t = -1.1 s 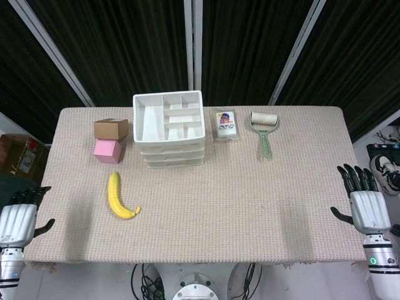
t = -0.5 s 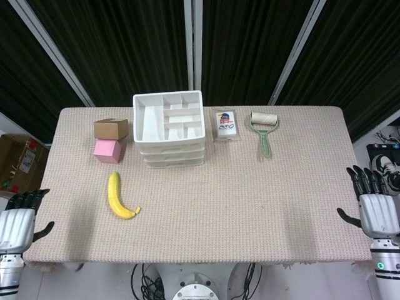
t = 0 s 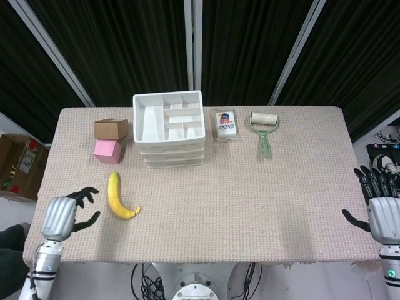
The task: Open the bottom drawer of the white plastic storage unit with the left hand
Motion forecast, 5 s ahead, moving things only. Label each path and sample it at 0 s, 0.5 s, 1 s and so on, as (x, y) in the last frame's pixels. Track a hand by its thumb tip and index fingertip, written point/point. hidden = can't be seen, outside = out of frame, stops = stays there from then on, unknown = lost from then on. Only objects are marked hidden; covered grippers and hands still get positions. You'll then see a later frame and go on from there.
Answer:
clear plastic drawer: (174, 152) (174, 152) (174, 152) (174, 152) (175, 151) (176, 152) (177, 157) (178, 164) (178, 164) (178, 165) (179, 169)
left robot hand: (99, 212)/(98, 192) (156, 196)/(161, 184) (176, 191)/(176, 175) (183, 178)/(182, 167) (184, 169)/(184, 163) (182, 168)/(186, 163) (182, 174)/(186, 168) (183, 184)/(188, 178) (185, 187)/(190, 176) (180, 187)/(187, 174) (175, 191)/(181, 180)
right robot hand: (343, 211)/(355, 169) (341, 212)/(351, 171) (336, 211)/(346, 169) (339, 211)/(350, 169) stops

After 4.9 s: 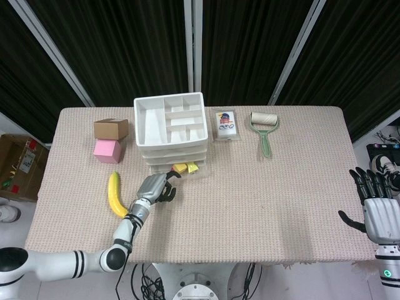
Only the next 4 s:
clear plastic drawer: (179, 166) (181, 180) (182, 184) stops
yellow cube: (179, 167) (182, 180) (184, 184) (184, 185) (185, 186) (186, 187) (193, 198) (199, 220) (198, 222)
yellow wrapped packet: (192, 166) (195, 179) (196, 182) stops
small pink-red cap: (174, 169) hidden (179, 189) (179, 189) (179, 189) hidden hidden (177, 190) (177, 190)
left robot hand: (174, 188)/(181, 177) (177, 202)/(184, 193) (177, 208)/(187, 189) (177, 197)/(189, 179) (179, 192)/(192, 175) (181, 193)/(192, 178) (188, 203)/(199, 189) (185, 213)/(203, 194) (171, 199)/(194, 167)
right robot hand: (339, 211)/(350, 170) (339, 211)/(349, 170) (340, 212)/(351, 171) (341, 213)/(352, 172) (343, 213)/(354, 173) (344, 214)/(355, 174) (343, 214)/(355, 174) (347, 216)/(360, 176) (348, 217)/(362, 176)

